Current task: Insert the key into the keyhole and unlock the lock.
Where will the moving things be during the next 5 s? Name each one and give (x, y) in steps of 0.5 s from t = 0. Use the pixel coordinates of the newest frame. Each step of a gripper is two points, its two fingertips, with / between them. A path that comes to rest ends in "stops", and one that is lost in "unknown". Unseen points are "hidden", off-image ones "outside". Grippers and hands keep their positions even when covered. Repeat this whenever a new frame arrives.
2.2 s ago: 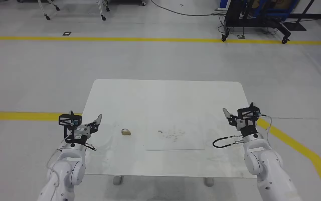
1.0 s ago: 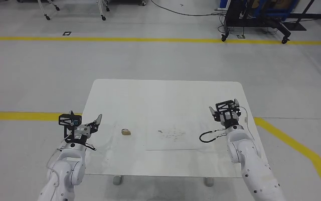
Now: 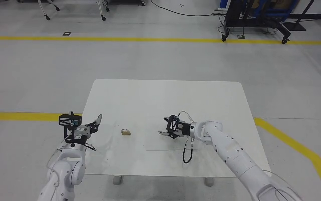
small silver key: (160, 132) (160, 132) (159, 126) (160, 124) (160, 124) (160, 124) (160, 124) (164, 119) (169, 114) (171, 109) (170, 104)
robot's left gripper: (72, 112)/(104, 115) (72, 112)/(104, 115) (72, 112)/(104, 115) (72, 112)/(104, 115) (115, 110)/(138, 128) (128, 114)/(146, 136) (136, 115)/(153, 137) (134, 111)/(153, 132) (125, 103)/(147, 121) (136, 111)/(149, 117) (153, 108)/(149, 111)
robot's right gripper: (160, 135)/(165, 118) (158, 136)/(160, 126) (157, 126)/(157, 126) (157, 123)/(157, 123) (157, 123)/(157, 123) (157, 123)/(157, 123) (157, 123)/(157, 123) (159, 119)/(159, 119) (167, 115)/(167, 115) (172, 105)/(172, 105) (172, 99)/(172, 99)

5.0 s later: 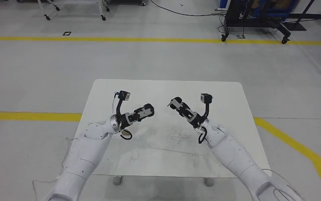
small silver key: (170, 104) (169, 106) (168, 106) (168, 106) (168, 107) (168, 106) (168, 106) (168, 105) (169, 110) (171, 118) (172, 122)
robot's left gripper: (153, 108)/(149, 111) (164, 105)/(164, 108) (167, 106)/(167, 107) (166, 106)/(166, 106) (166, 105)/(166, 105) (166, 105)/(167, 106) (167, 107)/(167, 107) (166, 105)/(166, 105) (167, 108)/(167, 108) (171, 122)/(171, 122) (170, 121)/(170, 122)
robot's right gripper: (172, 99)/(172, 99) (169, 101)/(169, 101) (168, 102)/(168, 102) (168, 103)/(168, 103) (168, 105)/(168, 105) (169, 103)/(169, 103) (168, 104)/(168, 103) (170, 105)/(169, 102) (171, 114)/(174, 108) (173, 123)/(175, 117) (173, 123)/(173, 121)

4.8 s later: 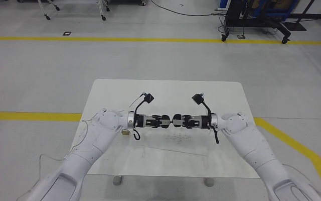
small silver key: (172, 122) (173, 123) (175, 123) (182, 116) (185, 114) (185, 114) (185, 114) (185, 114) (185, 114) (185, 114) (180, 113)
brass padlock: (126, 132) (126, 132) (126, 132) (126, 132) (126, 132) (126, 132) (126, 132) (127, 132) (131, 129) (136, 127) (145, 108)
robot's left gripper: (171, 122)/(171, 122) (171, 122)/(171, 122) (172, 124)/(173, 125) (147, 106)/(153, 119) (130, 105)/(139, 123) (119, 113)/(129, 136) (121, 120)/(128, 139) (127, 130)/(127, 130) (127, 129)/(127, 129) (136, 121)/(136, 121) (146, 103)/(146, 103)
robot's right gripper: (172, 122)/(172, 120) (173, 123)/(173, 122) (174, 124)/(174, 124) (185, 113)/(185, 113) (186, 114)/(186, 114) (186, 114)/(186, 114) (186, 114)/(186, 114) (186, 114)/(186, 114) (186, 114)/(186, 114) (186, 114)/(186, 114) (182, 113)/(182, 113)

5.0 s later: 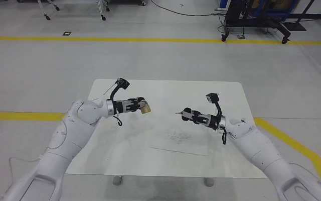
small silver key: (180, 113) (176, 109) (171, 96) (169, 97) (166, 101) (169, 102) (173, 100) (164, 104) (161, 112) (160, 115) (158, 113)
brass padlock: (145, 108) (151, 102) (150, 94) (153, 102) (156, 105) (157, 104) (158, 106) (155, 105) (156, 105) stops
robot's left gripper: (146, 103)/(146, 103) (153, 97)/(153, 97) (153, 91)/(153, 91) (156, 100)/(156, 100) (158, 105)/(158, 104) (159, 105)/(159, 105) (160, 106)/(160, 105) (159, 105)/(159, 105) (159, 104)/(159, 104) (159, 107)/(159, 106) (159, 107)/(159, 107)
robot's right gripper: (182, 113)/(182, 113) (177, 108)/(177, 108) (173, 96)/(173, 96) (172, 93)/(172, 93) (165, 103)/(165, 103) (166, 106)/(166, 106) (173, 101)/(174, 101) (163, 106)/(163, 105) (166, 113)/(166, 113) (159, 114)/(159, 114) (159, 113)/(159, 113)

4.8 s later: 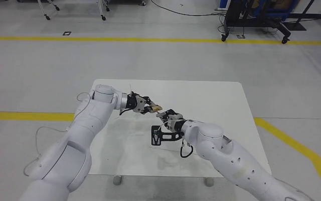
small silver key: (158, 113) (159, 112) (158, 112) (158, 112) (158, 112) (159, 112) (159, 112) (158, 102) (157, 98) stops
brass padlock: (156, 108) (156, 108) (157, 108) (157, 108) (157, 109) (157, 109) (156, 109) (155, 99) (155, 94) stops
robot's left gripper: (159, 107)/(159, 107) (159, 107)/(159, 107) (159, 108)/(159, 108) (159, 108)/(159, 108) (159, 109)/(159, 109) (159, 109)/(159, 108) (159, 109)/(159, 108) (158, 100)/(158, 100) (157, 89)/(157, 89) stops
robot's right gripper: (159, 114)/(159, 114) (160, 112)/(160, 112) (160, 112)/(160, 112) (159, 113)/(159, 112) (157, 114)/(157, 114) (160, 112)/(160, 112) (160, 110)/(160, 110) (157, 123)/(160, 97) (155, 119)/(168, 92) (154, 102)/(159, 93) (157, 97)/(158, 97)

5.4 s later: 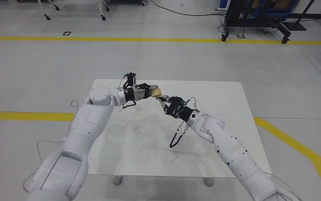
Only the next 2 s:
small silver key: (157, 96) (156, 95) (155, 94) (157, 96) (152, 106)
brass padlock: (156, 91) (155, 90) (153, 89) (153, 91) (153, 99)
robot's right gripper: (157, 98)/(157, 98) (155, 101)/(159, 95) (155, 97)/(156, 95) (159, 96)/(159, 95) (171, 103)/(186, 86)

